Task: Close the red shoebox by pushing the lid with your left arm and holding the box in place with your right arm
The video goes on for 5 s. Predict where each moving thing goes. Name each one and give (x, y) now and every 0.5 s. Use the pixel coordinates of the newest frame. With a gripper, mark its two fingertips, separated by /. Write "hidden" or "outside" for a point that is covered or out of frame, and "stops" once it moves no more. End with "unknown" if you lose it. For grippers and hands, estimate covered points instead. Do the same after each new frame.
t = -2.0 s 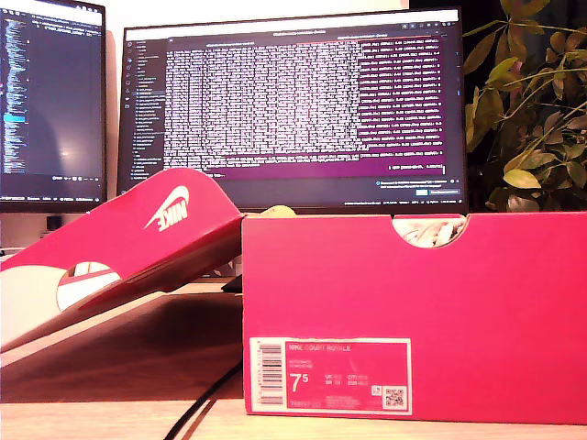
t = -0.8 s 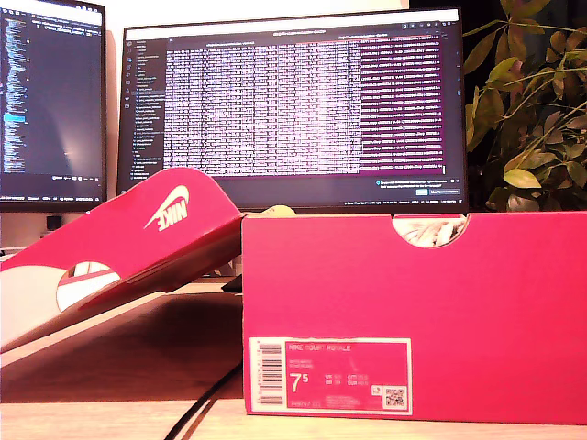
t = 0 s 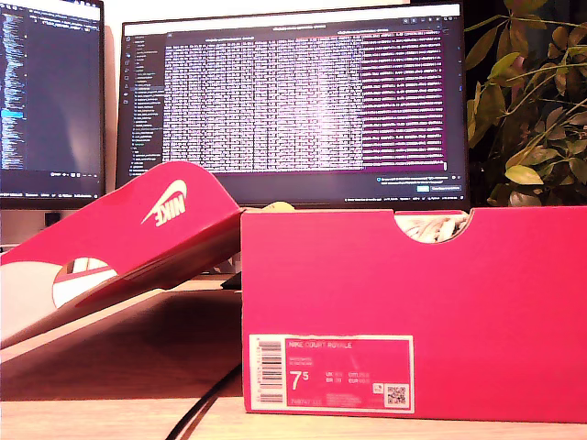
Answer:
red shoebox: (415, 317) (415, 317) (415, 317) (415, 317) (415, 317) (412, 310) (418, 309) (406, 314) (394, 318) stops
red shoebox lid: (117, 255) (117, 255) (117, 255) (117, 255) (117, 254) (113, 223) (121, 160) (154, 101) (240, 97) (304, 128) (396, 245)
right gripper: outside outside outside outside (513, 271)/(522, 273) (501, 274)/(510, 276) (504, 275)/(513, 277) (493, 272)/(503, 275) (486, 254)/(495, 257) (484, 184)/(492, 187) (470, 134)/(476, 136)

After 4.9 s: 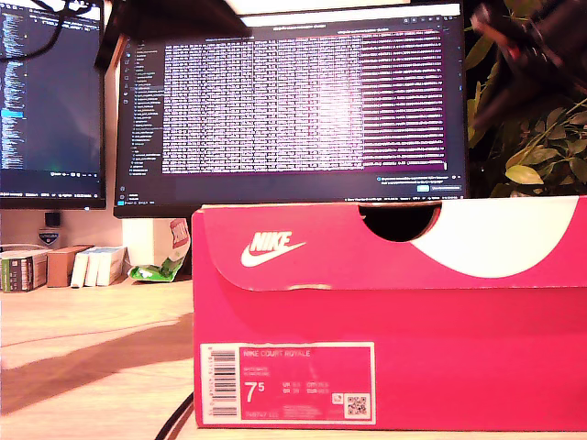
left gripper: (251, 34)/(244, 36) (220, 55)/(212, 57) (188, 75)/(181, 79) outside outside outside outside outside outside outside outside
right gripper: (473, 126)/(479, 127) (457, 166)/(464, 169) (440, 207)/(449, 210) outside outside outside outside outside outside outside outside

